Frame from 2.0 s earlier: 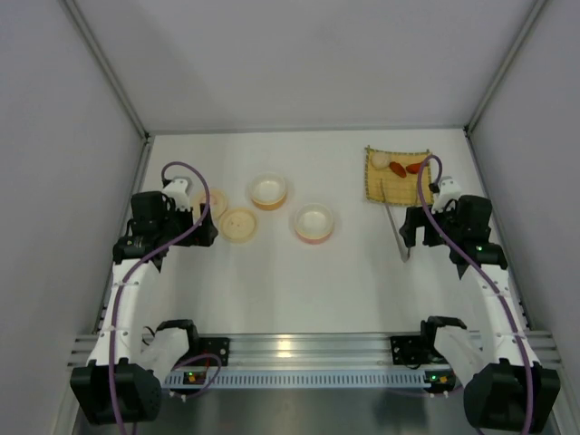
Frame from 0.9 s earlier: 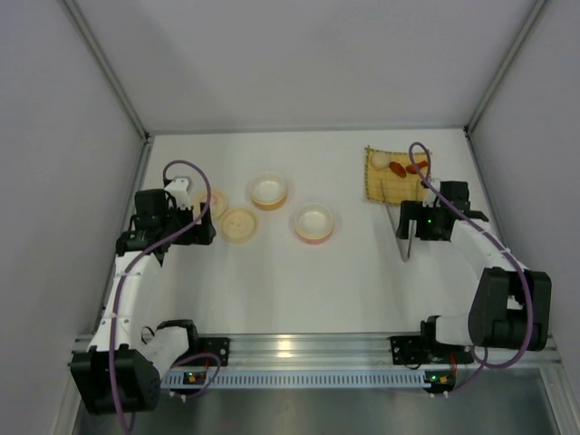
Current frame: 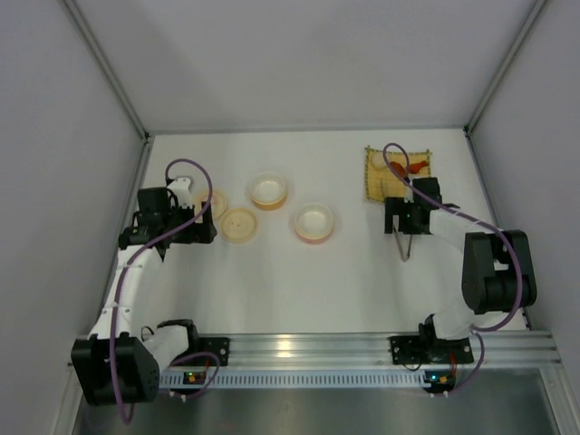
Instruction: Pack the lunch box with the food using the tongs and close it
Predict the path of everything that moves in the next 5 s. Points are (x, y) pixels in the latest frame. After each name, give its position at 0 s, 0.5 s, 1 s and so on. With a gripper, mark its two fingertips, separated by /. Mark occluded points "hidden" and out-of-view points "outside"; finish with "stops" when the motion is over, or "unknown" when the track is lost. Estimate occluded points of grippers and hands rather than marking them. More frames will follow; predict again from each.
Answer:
metal tongs: (402, 218) (402, 218) (402, 221) (406, 198) (409, 174) (405, 164) (402, 164) (399, 166) (398, 170) (398, 172) (387, 172)
round cream bun: (380, 160) (380, 160) (380, 160) (380, 160) (380, 160) (380, 160) (380, 160) (380, 160) (380, 160) (380, 160) (366, 160)
robot's right gripper: (386, 230)/(415, 230) (387, 224)/(414, 225) (393, 226)/(408, 226) (400, 205)/(413, 203) (405, 170)/(420, 166) (398, 168)/(412, 165) (395, 168)/(409, 165) (394, 170)/(408, 167) (393, 176)/(406, 173) (392, 178)/(404, 176) (395, 178)/(402, 176)

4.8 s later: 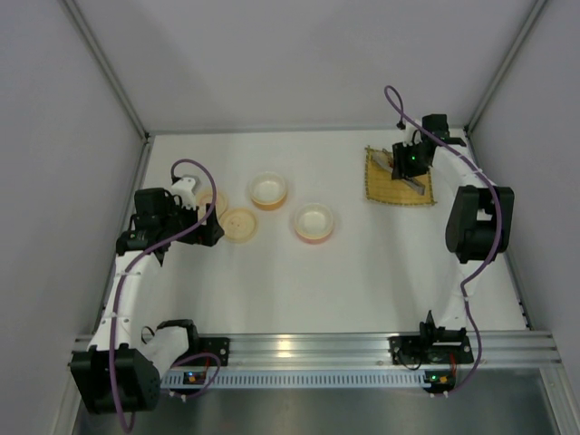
metal tongs: (399, 172) (369, 173) (339, 173) (309, 177) (302, 182) (295, 186) (292, 187) (342, 167) (400, 158) (423, 171) (435, 178)
round cream bun: (381, 160) (345, 161) (308, 162) (274, 166) (270, 174) (266, 181) (265, 187) stops
robot's left gripper: (196, 226)/(223, 231) (196, 225)/(223, 230) (191, 218)/(216, 219) (186, 217)/(210, 215) (187, 217)/(210, 214) (187, 218)/(210, 215) (187, 218)/(210, 215) (187, 218)/(211, 216) (188, 220)/(211, 221) stops
robot's right gripper: (393, 178)/(402, 176) (399, 170)/(405, 168) (363, 171)/(368, 168) (300, 186)/(304, 182) (291, 197)/(295, 193) (290, 197)/(295, 192) (289, 198)/(298, 190) (302, 180)/(313, 172) (403, 166)/(416, 162) (425, 195)/(438, 197) (431, 177)/(445, 183)

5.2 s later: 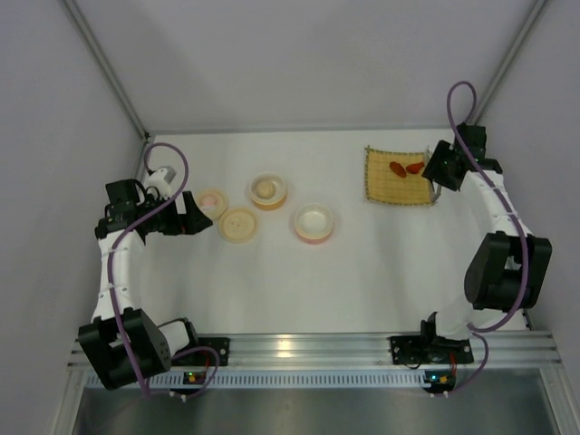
metal tongs: (432, 176) (426, 174) (420, 174) (415, 176) (411, 177) (410, 180) (417, 178) (421, 177) (400, 174) (356, 207) (350, 225)
red-brown chicken drumstick: (416, 168) (416, 168) hidden hidden hidden hidden hidden (412, 160) (373, 156) (320, 198) (316, 219)
robot's right gripper: (425, 175)/(438, 182) (417, 173)/(430, 179) (409, 175)/(422, 181) (406, 177)/(418, 184) (400, 178)/(412, 184) (404, 182)/(412, 185) (410, 182)/(417, 184) (417, 180)/(424, 181) (397, 178)/(403, 176) (352, 214)/(356, 210) (348, 231)/(352, 227)

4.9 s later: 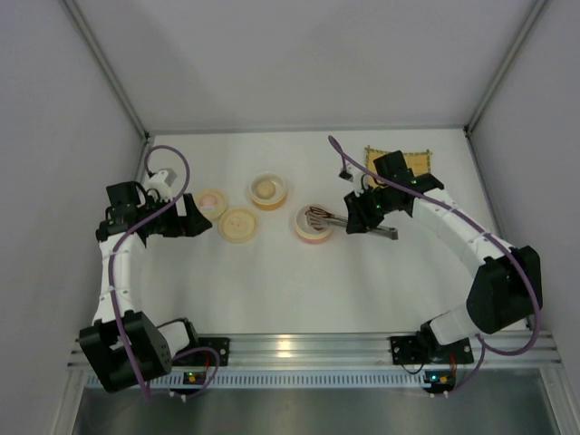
metal tongs: (351, 225) (348, 226) (345, 226) (345, 220) (379, 195) (414, 185) (421, 180) (421, 181) (420, 180) (420, 179) (401, 184)
oval red-brown chicken wing: hidden hidden (398, 169) hidden hidden (398, 169) (398, 169) (398, 169) (399, 168) (397, 167) (368, 168)
robot's right gripper: (348, 230)/(352, 226) (345, 232)/(349, 228) (341, 234)/(346, 230) (340, 233)/(347, 227) (360, 200)/(367, 195) (412, 191)/(421, 187) (416, 187)/(426, 184) (414, 188)/(425, 185) (415, 189)/(426, 185) (417, 186)/(423, 184) (400, 188)/(406, 185)

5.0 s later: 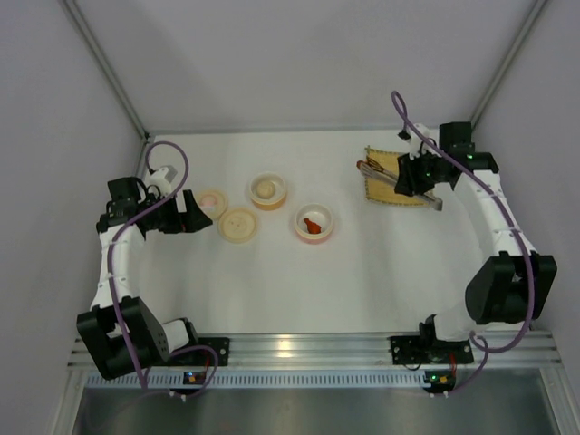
metal tongs: (400, 185) (358, 217) (353, 225) (351, 221) (351, 218) (378, 193) (406, 191) (405, 196) (404, 202) (401, 208) (401, 208)
oval red-brown chicken wing: (365, 168) (317, 209) (315, 218) stops
robot's right gripper: (396, 190)/(402, 187) (355, 224)/(359, 220) (350, 231)/(354, 228) (349, 229)/(354, 224) (347, 226)/(355, 220) (366, 203)/(374, 198) (400, 194)/(410, 193) (396, 201)/(406, 201) (396, 206)/(407, 206) (390, 214)/(410, 213) (388, 212)/(416, 211)

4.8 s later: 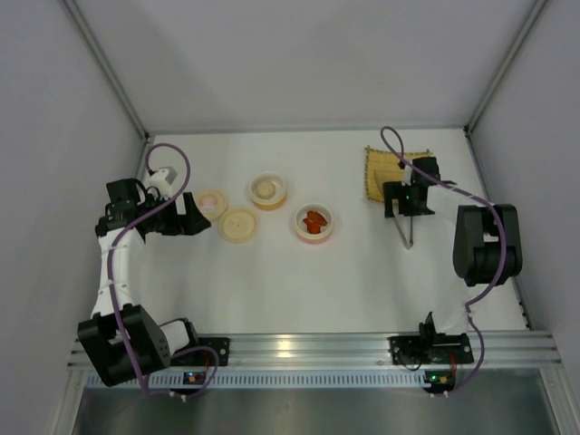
round cream lid with yellow centre: (238, 225) (238, 225) (238, 225) (238, 225) (238, 225) (242, 230) (248, 240) (253, 248) (256, 252) (256, 252) (289, 208)
robot's left gripper: (186, 223)/(210, 223) (185, 223)/(209, 224) (183, 229)/(207, 230) (196, 232)/(212, 232) (212, 233)/(226, 232) (222, 228)/(223, 228) (233, 240)/(233, 240) (240, 248)/(240, 248) (245, 251)/(245, 251) (246, 251)/(246, 251) (205, 194)/(222, 199)
robot's right gripper: (387, 215)/(414, 213) (396, 172)/(427, 169) (373, 202)/(401, 192) (363, 210)/(389, 198) (356, 219)/(380, 201) (354, 237)/(366, 205) (324, 249)/(315, 216) (295, 262)/(275, 237) (278, 263)/(258, 246) (266, 252)/(262, 247) (294, 196)/(295, 190)

